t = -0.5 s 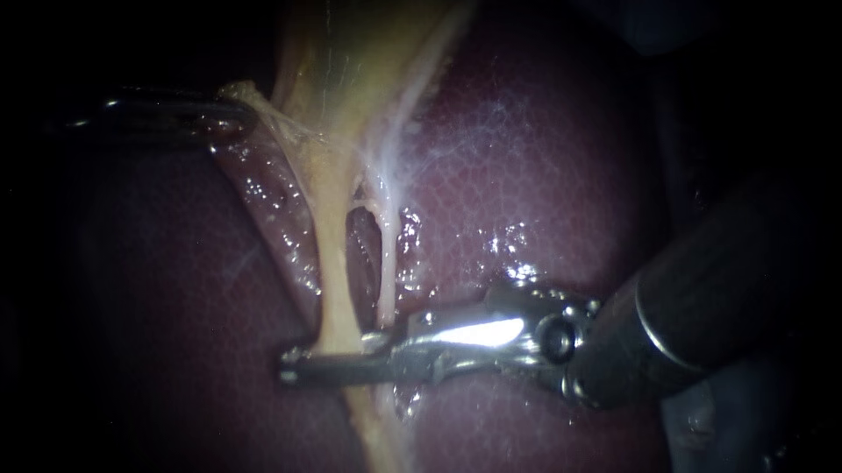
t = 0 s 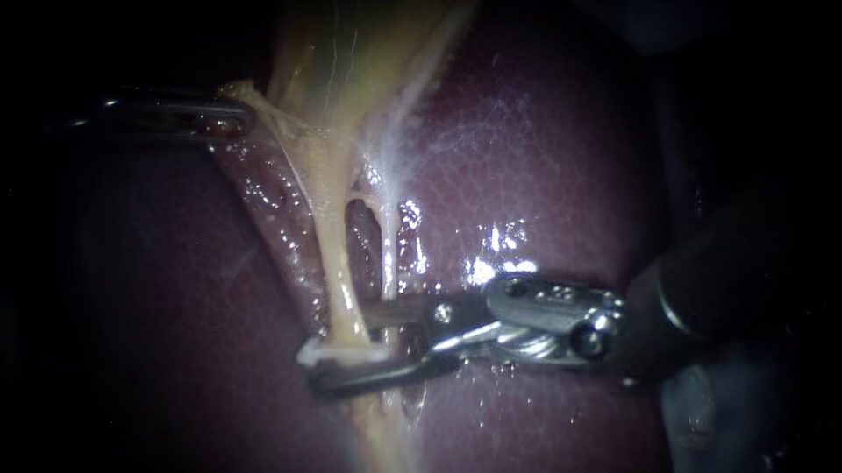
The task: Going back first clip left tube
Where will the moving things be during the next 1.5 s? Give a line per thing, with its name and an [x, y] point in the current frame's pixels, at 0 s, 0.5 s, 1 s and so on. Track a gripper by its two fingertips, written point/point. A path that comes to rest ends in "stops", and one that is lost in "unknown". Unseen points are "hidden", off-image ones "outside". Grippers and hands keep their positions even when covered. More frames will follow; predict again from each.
white surgical clip: [342, 352] [339, 352] [343, 353] [359, 356]
yellow-green gallbladder with tubes: [358, 125] [358, 125] [361, 126] [375, 133]
left gripper: [253, 110]/[246, 127] [253, 111]/[246, 128] [260, 115]/[253, 132] [286, 127]/[278, 146]
right gripper: [320, 315]/[311, 384] [412, 286]/[415, 374] [501, 232]/[506, 326] [514, 227]/[524, 318]

